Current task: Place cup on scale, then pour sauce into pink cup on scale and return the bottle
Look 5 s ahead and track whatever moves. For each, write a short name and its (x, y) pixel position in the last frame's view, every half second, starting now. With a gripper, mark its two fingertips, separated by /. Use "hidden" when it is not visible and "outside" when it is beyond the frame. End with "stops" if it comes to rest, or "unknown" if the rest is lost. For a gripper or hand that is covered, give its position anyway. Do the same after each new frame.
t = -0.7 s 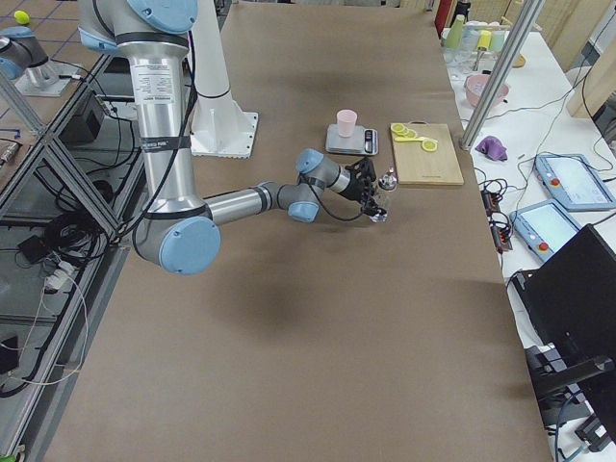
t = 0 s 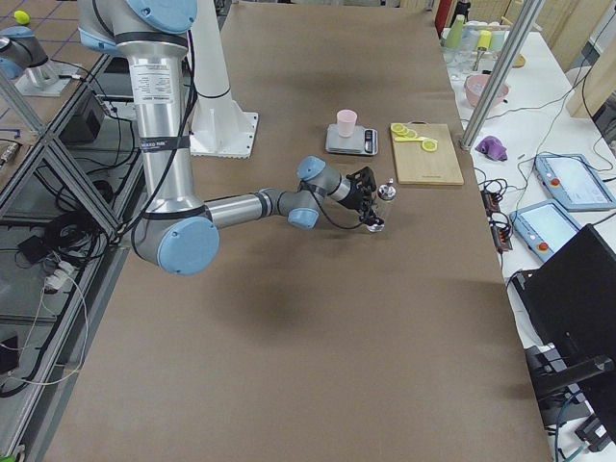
robot's right gripper: (379, 210)/(382, 223) (379, 213)/(382, 227) (379, 214)/(382, 227) (377, 213)/(381, 230) (374, 213)/(378, 233) (356, 212)/(360, 233) (332, 194)/(335, 216) (346, 181)/(349, 206) (376, 189)/(381, 216) (387, 219)/(391, 250) (384, 242)/(385, 273)

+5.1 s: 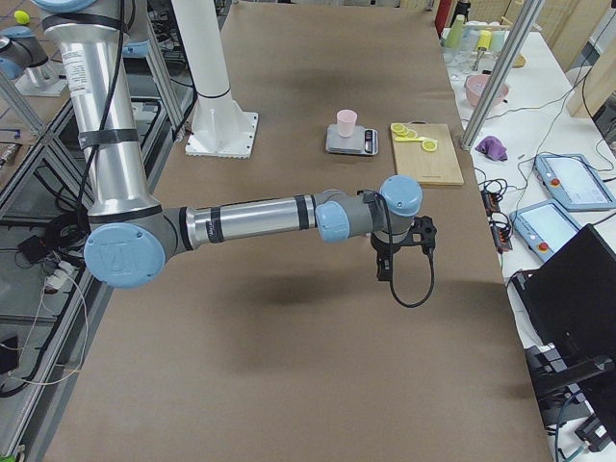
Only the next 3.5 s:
robot's left gripper: outside/(372, 7) outside outside outside outside outside stops
robot's right gripper: (380, 245)/(381, 276) (364, 264)/(365, 295) (359, 278)/(359, 310) (355, 283)/(356, 315) (358, 279)/(358, 312) (361, 277)/(361, 310) (363, 274)/(364, 306) (369, 270)/(370, 302)

